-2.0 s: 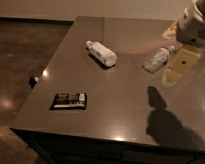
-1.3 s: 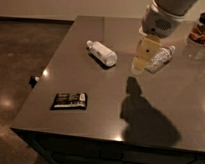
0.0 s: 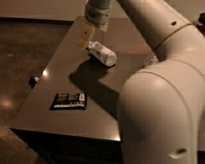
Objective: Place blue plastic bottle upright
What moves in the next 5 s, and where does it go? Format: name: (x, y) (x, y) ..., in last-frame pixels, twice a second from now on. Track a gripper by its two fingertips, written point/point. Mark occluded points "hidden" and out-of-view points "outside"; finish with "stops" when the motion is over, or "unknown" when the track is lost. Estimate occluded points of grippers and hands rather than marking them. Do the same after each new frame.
blue-labelled plastic bottle with white cap: (102, 54) (102, 54) (102, 54) (102, 54) (102, 54) (102, 52) (100, 47) (99, 41) (97, 35) (99, 32) (101, 32)
robot gripper: (80, 49)/(104, 31) (81, 51)/(105, 34) (82, 53)/(106, 37) (85, 55)/(107, 40) (89, 58)/(107, 44) (91, 55)/(102, 47) (91, 49)/(99, 42) (90, 43)/(97, 35) (89, 37)/(96, 30) (90, 33)/(97, 26) (93, 32)/(98, 25)

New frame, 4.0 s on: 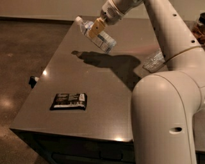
blue-labelled plastic bottle with white cap: (97, 35) (99, 32) (101, 32) (103, 33) (104, 33) (105, 36) (109, 40) (111, 43) stops
robot gripper: (89, 37)/(96, 30) (90, 33)/(97, 26) (93, 32)/(98, 25) (95, 33)/(100, 26) (96, 34)/(103, 27) (98, 37)/(105, 29) (102, 42)/(109, 32) (105, 47)/(112, 36) (105, 47)/(113, 36) stops

